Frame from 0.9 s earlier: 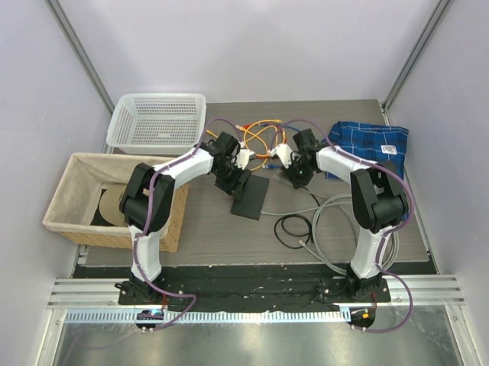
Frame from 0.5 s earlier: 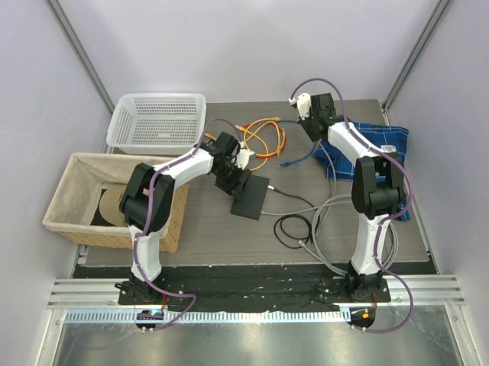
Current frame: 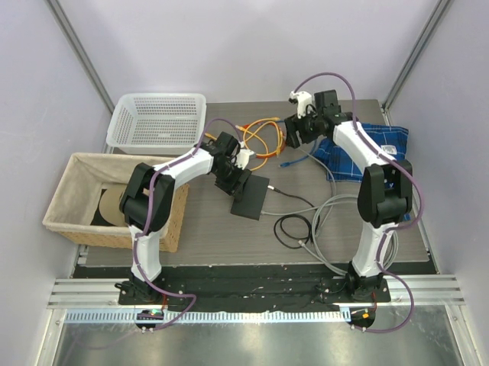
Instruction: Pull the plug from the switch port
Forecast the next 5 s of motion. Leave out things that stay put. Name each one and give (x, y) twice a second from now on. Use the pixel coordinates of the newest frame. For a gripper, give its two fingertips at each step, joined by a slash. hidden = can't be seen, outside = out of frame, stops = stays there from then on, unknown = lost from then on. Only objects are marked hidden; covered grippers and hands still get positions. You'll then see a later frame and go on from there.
black network switch: (250, 197) (250, 197) (250, 197) (250, 197) (250, 197) (250, 197) (250, 197) (250, 197) (249, 197) (243, 197) (235, 197)
long grey ethernet cable: (345, 224) (345, 224) (345, 224) (345, 224) (345, 224) (345, 224) (345, 224) (351, 224) (358, 223) (366, 224) (367, 224)
robot's left gripper: (232, 194)/(242, 200) (232, 194)/(242, 200) (232, 195)/(242, 200) (232, 195)/(242, 200) (233, 194)/(242, 200) (233, 194)/(242, 201) (234, 195)/(243, 201) (236, 196)/(246, 201) (234, 196)/(243, 199) (225, 196)/(234, 199) (208, 136)/(228, 148)
robot's right gripper: (286, 144)/(300, 136) (275, 199)/(280, 196) (268, 213)/(273, 212) (263, 211)/(267, 211) (262, 213)/(264, 213) (263, 213)/(264, 213) (264, 214)/(265, 214) (274, 223)/(275, 223) (294, 186)/(295, 185) (317, 177)/(325, 171) (313, 105)/(339, 98)

